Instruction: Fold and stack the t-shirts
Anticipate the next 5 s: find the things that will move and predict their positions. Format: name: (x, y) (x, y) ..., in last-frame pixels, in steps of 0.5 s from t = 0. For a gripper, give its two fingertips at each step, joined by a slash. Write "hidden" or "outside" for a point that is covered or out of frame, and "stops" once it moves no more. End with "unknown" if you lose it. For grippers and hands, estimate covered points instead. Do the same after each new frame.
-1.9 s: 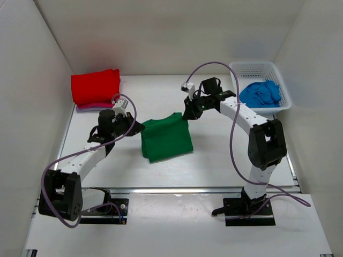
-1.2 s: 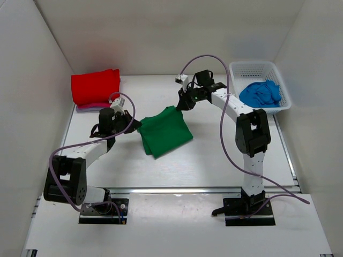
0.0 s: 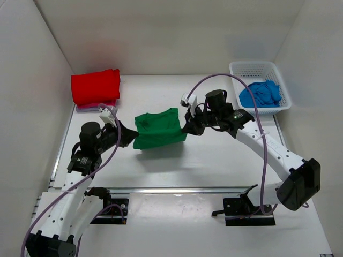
robot's left gripper: (138, 133)/(138, 133) (137, 128)/(137, 128) (137, 122)/(137, 122) (138, 117)/(138, 117) (139, 115)/(139, 115) (139, 117)/(139, 117) (137, 118)/(137, 118) (130, 117)/(137, 113) (124, 115)/(132, 111) (135, 137)/(145, 132) (143, 134)/(151, 131)
robot's right gripper: (182, 131)/(182, 131) (182, 128)/(182, 128) (182, 117)/(182, 117) (180, 111)/(180, 111) (178, 109)/(178, 109) (171, 106)/(171, 106) (169, 108)/(169, 108) (167, 110)/(173, 104) (174, 101)/(185, 93) (195, 114)/(208, 106) (202, 115)/(216, 109)

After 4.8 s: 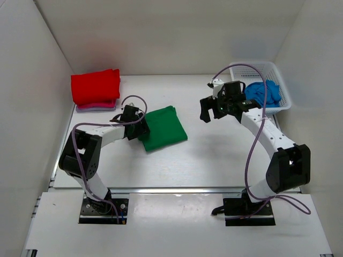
green t-shirt: (160, 129) (164, 128) (156, 121) (140, 103) (123, 77) (104, 79) (103, 82) (101, 84) (98, 84) stops
robot's left gripper: (138, 136)/(150, 131) (150, 131)/(150, 131) (142, 115)/(144, 115) (128, 92)/(130, 92) (113, 67)/(115, 67) (88, 68)/(90, 68) (85, 74)/(87, 73) (78, 78)/(80, 78) (73, 87)/(84, 81) (63, 76)/(77, 69) (81, 98)/(98, 93)
robot's right gripper: (200, 117)/(214, 111) (205, 115)/(218, 109) (204, 114)/(218, 108) (205, 113)/(218, 106) (203, 113)/(216, 107) (197, 118)/(210, 111) (194, 121)/(206, 114) (195, 122)/(207, 116) (195, 123)/(209, 117) (204, 120)/(220, 115) (211, 128)/(227, 123)

